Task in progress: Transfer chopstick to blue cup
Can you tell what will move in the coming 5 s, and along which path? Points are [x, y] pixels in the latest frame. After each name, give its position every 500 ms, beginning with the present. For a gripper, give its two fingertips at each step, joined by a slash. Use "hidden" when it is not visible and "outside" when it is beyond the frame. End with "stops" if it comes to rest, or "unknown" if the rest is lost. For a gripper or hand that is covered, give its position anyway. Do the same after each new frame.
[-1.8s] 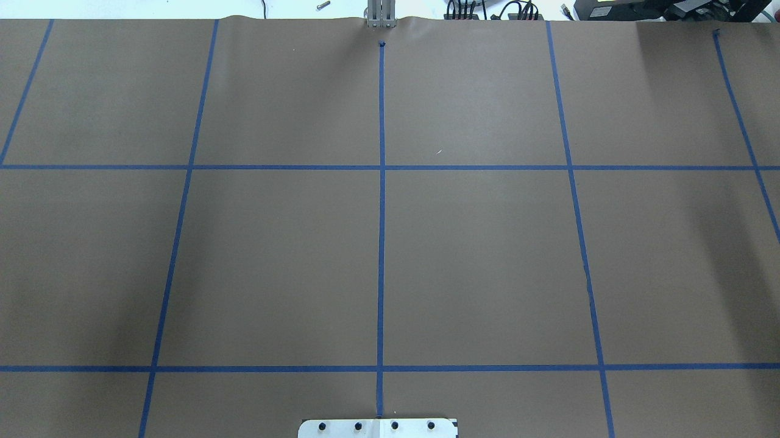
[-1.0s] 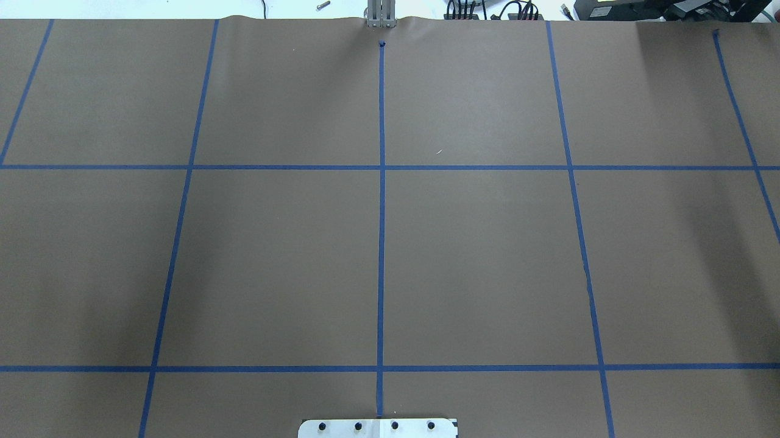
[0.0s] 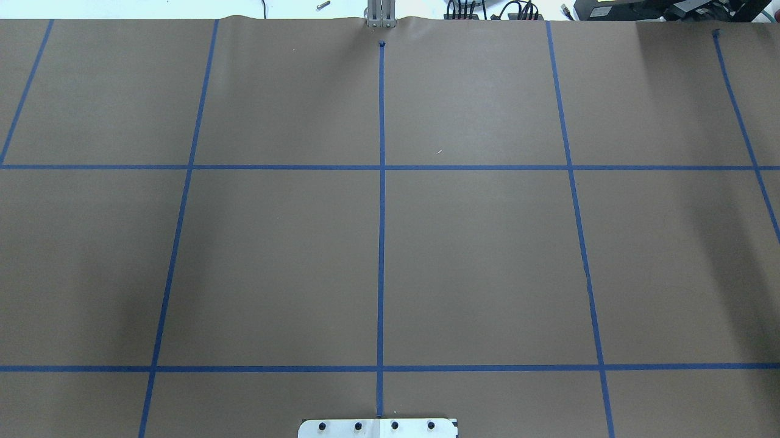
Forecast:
blue cup: hidden hidden hidden hidden hidden hidden hidden hidden [137, 152] [289, 192] [367, 224]
left gripper: outside outside outside outside outside outside outside outside [153, 151]/[158, 144] [302, 190]/[311, 184] [376, 221]/[386, 215]

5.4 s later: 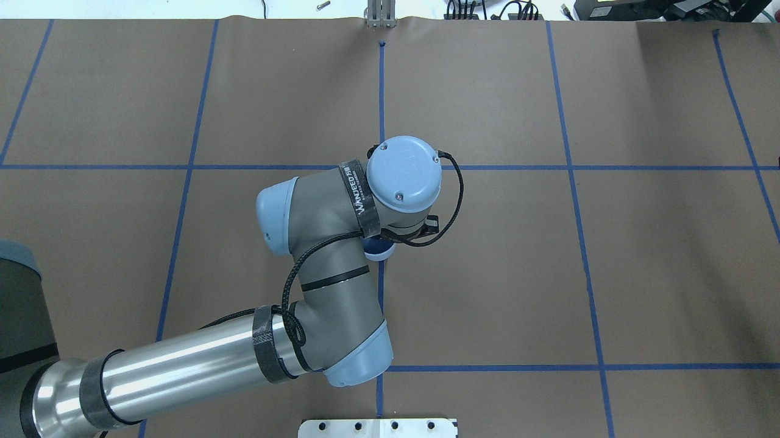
left gripper: [386, 232]/[396, 226] [390, 239]/[399, 233] [377, 220]/[396, 209] [263, 166]/[280, 155] [114, 100]/[124, 91] outside outside outside outside outside outside

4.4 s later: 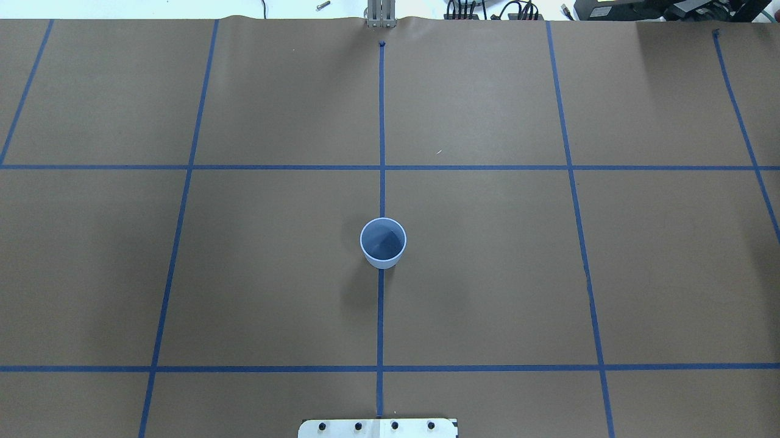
pink chopstick: hidden hidden hidden hidden hidden hidden [774, 156] [650, 126] [518, 119] [427, 158] [416, 197]
right gripper: outside outside outside outside outside outside outside outside [557, 62]/[567, 68] [455, 108]/[465, 114] [433, 155]/[443, 160]

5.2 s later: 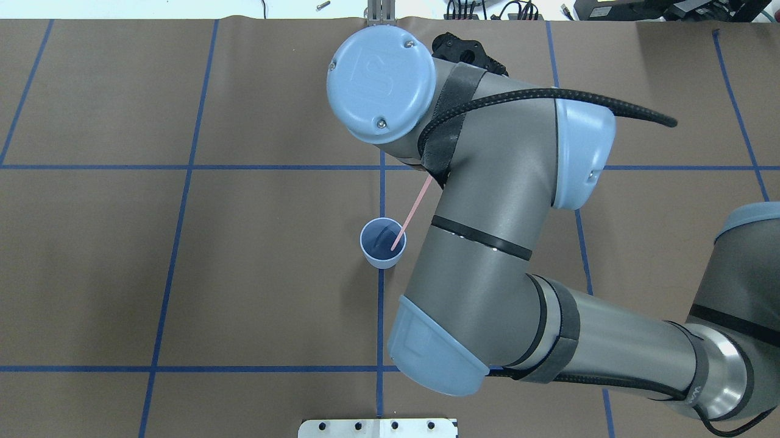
pink chopstick: [416, 207] [403, 218] [398, 218] stops
right gripper: [430, 167]/[440, 172] [415, 181]/[425, 186] [409, 175]/[426, 183] [425, 135]/[448, 144] [518, 64]/[534, 76] [665, 51]/[672, 64] [775, 80]/[779, 90] outside outside outside outside

